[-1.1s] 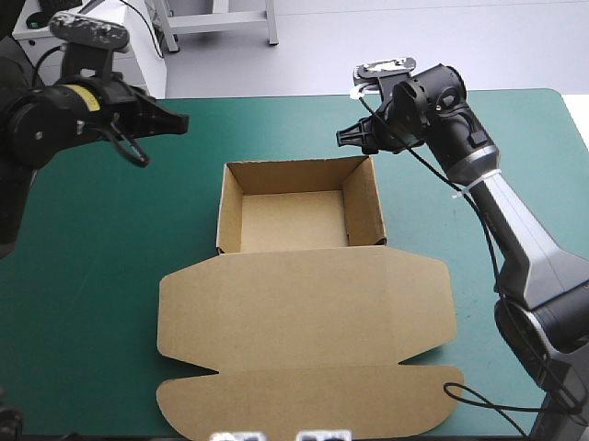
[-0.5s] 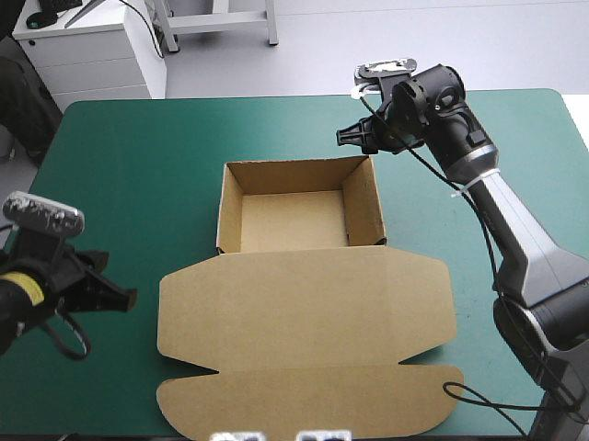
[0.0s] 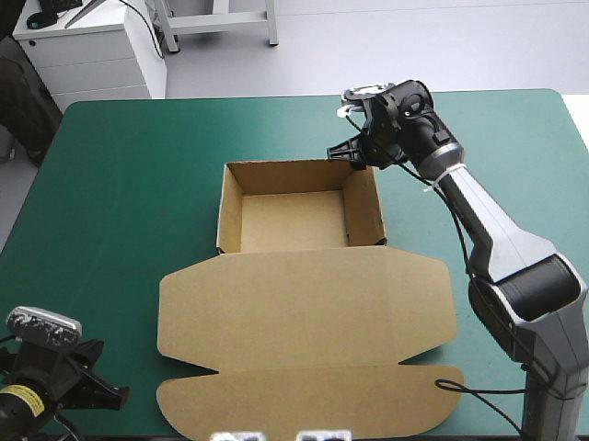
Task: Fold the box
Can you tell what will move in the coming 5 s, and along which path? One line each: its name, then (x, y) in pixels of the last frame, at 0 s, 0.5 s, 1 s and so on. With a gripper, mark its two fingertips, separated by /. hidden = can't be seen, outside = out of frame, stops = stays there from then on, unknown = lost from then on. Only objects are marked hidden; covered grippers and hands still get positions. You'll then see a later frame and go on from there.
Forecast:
brown cardboard box with open lid: (306, 305) (306, 305) (306, 305) (310, 303) (365, 266) (466, 243) (527, 248) (541, 256) stops
left gripper: (91, 343)/(103, 345) (97, 358)/(108, 360) stops
right gripper: (356, 167)/(380, 166) (359, 192)/(385, 188) (363, 203)/(376, 201) (369, 204)/(376, 203) (437, 178)/(445, 178) (545, 171)/(548, 172) outside outside outside outside (548, 253)/(557, 251)

